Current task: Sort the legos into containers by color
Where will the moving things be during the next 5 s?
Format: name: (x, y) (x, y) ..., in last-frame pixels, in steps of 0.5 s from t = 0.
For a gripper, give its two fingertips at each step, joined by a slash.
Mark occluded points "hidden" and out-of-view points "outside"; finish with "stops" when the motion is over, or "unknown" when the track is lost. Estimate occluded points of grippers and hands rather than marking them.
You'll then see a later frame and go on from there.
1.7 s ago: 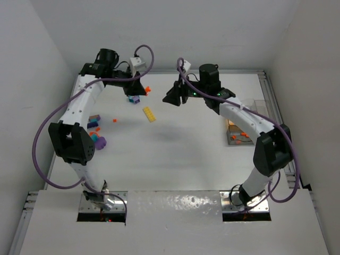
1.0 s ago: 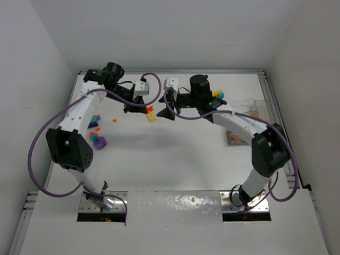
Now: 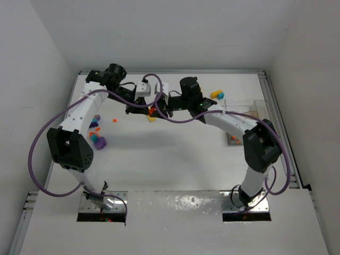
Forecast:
orange lego brick: (152, 111) (174, 105) hidden (243, 134) (242, 136) (241, 137) stops
robot's left gripper: (150, 114)/(150, 114) (148, 99)/(151, 114) (113, 103)/(131, 106) (106, 110)/(125, 111) (106, 109)/(124, 110) (105, 109)/(123, 109) (107, 114)/(118, 114) (110, 121)/(117, 121) (111, 121)/(115, 121) (112, 120)/(114, 120) (113, 119)/(114, 119)
robot's right gripper: (150, 114)/(151, 109) (155, 113)/(156, 108) (229, 111)/(234, 111) (247, 132)/(252, 134) (245, 133)/(250, 135) (244, 129)/(253, 133) (237, 109)/(245, 111) stops

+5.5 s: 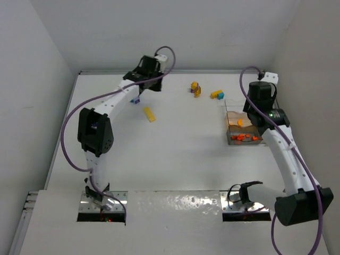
tiny orange square lego: hidden (215, 112) hidden hidden (239, 134) stops
robot's left gripper: (159, 87)/(160, 87) (221, 113)/(221, 114) (238, 130)/(238, 131) (235, 130)/(239, 134) (233, 128)/(238, 134) (162, 108)/(168, 112) (101, 123)/(112, 125) (94, 128)/(100, 129) (95, 128)/(99, 129) stops
robot's right gripper: (253, 104)/(263, 107) (277, 90)/(289, 95) (271, 102)/(283, 106) (270, 107)/(282, 111) (269, 107)/(281, 111) (236, 106)/(247, 107) (220, 115)/(228, 115) (216, 115)/(224, 115) (216, 117)/(225, 117) stops

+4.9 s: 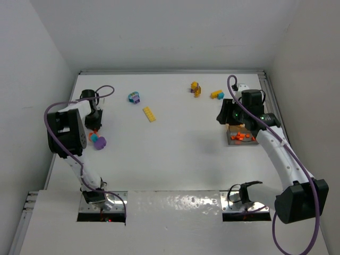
small orange oblong lego: (96, 130) (100, 130) hidden hidden hidden (243, 139) stops
robot's left gripper: (95, 130)/(96, 130) (100, 129)/(100, 129) (133, 102)/(134, 103) (225, 125)/(225, 125) (241, 128)/(241, 128) (237, 124)/(243, 132) (191, 91)/(200, 99) (65, 113)/(79, 112) (72, 143)/(84, 139) (81, 139)/(92, 136) (88, 139)/(100, 137)
robot's right gripper: (218, 118)/(227, 118) (219, 117)/(227, 117) (233, 109)/(242, 110) (274, 100)/(286, 105) (266, 111)/(277, 114) (264, 112)/(275, 115) (247, 102)/(257, 104) (216, 99)/(223, 100) (198, 96)/(205, 96) (193, 100)/(201, 99) (194, 103)/(201, 101)

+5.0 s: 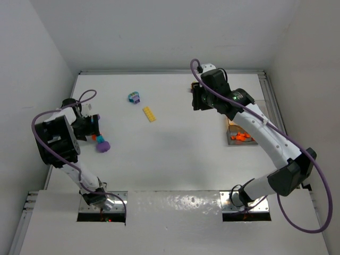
orange rounded lego: (95, 137) (95, 136) (95, 137) (94, 137) (100, 105) (177, 94) (232, 114) (241, 130) (237, 136) stops
robot's left gripper: (88, 139)/(100, 137) (92, 137)/(99, 136) (93, 137)/(98, 137) (94, 138)/(96, 138) (96, 109)/(98, 109) (175, 93)/(176, 94) (234, 122)/(235, 123) (238, 130)/(239, 131) (239, 127)/(243, 133) (214, 111)/(222, 119) (97, 113)/(113, 120)
robot's right gripper: (194, 103)/(202, 101) (193, 101)/(201, 100) (193, 102)/(201, 101) (194, 102)/(202, 101) (199, 100)/(207, 99) (258, 95)/(269, 98) (267, 99)/(278, 102) (264, 104)/(275, 107) (262, 105)/(273, 108) (251, 94)/(263, 97) (211, 97)/(222, 97)

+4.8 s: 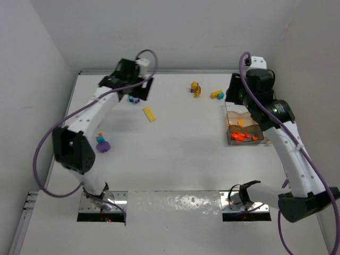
purple round lego: (103, 147) (103, 147) (103, 147) (104, 147) (116, 100) (150, 90) (165, 87) (182, 89) (200, 92) hidden hidden
teal lego brick: (100, 140) hidden hidden (101, 140) hidden (157, 85) (158, 85) (156, 91) (155, 96) (153, 98) (152, 98)
robot's left gripper: (134, 90)/(148, 96) (93, 128)/(101, 134) (96, 133)/(102, 141) (99, 140)/(101, 143) (107, 96)/(110, 98) (154, 86)/(156, 87) (155, 86)/(158, 87) (155, 87)/(158, 88) (152, 97)/(154, 98) (149, 100)/(152, 101) (147, 99)/(150, 100)
robot's right gripper: (228, 91)/(240, 92) (205, 103)/(214, 102) (203, 103)/(212, 103) (203, 104)/(212, 103) (192, 104)/(202, 104) (166, 89)/(175, 89) (160, 95)/(166, 95) (162, 95)/(166, 95) (196, 99)/(201, 99) (239, 104)/(241, 108) (236, 100)/(237, 105)

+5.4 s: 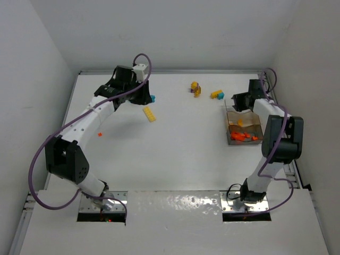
teal lego brick: (151, 99) (151, 99) (150, 99) (150, 99) (150, 99) (146, 98) (144, 97) (144, 97) (149, 101) (158, 114) (159, 115)
robot's left gripper: (147, 99)/(150, 100) (146, 99)/(149, 100) (146, 99)/(149, 100) (147, 99)/(149, 100) (146, 99)/(149, 100) (142, 98)/(145, 99) (140, 98)/(143, 99) (140, 98)/(143, 99) (148, 101)/(150, 103) (156, 113)/(156, 116) (157, 115)/(157, 118)
robot's right gripper: (234, 100)/(235, 105) (233, 100)/(234, 104) (248, 86)/(252, 89) (236, 99)/(239, 103) (232, 97)/(233, 102) (233, 98)/(234, 102) (233, 102)/(234, 107) (233, 99)/(234, 106) (217, 87)/(225, 91) (173, 114)/(179, 102) (157, 122)/(159, 114)

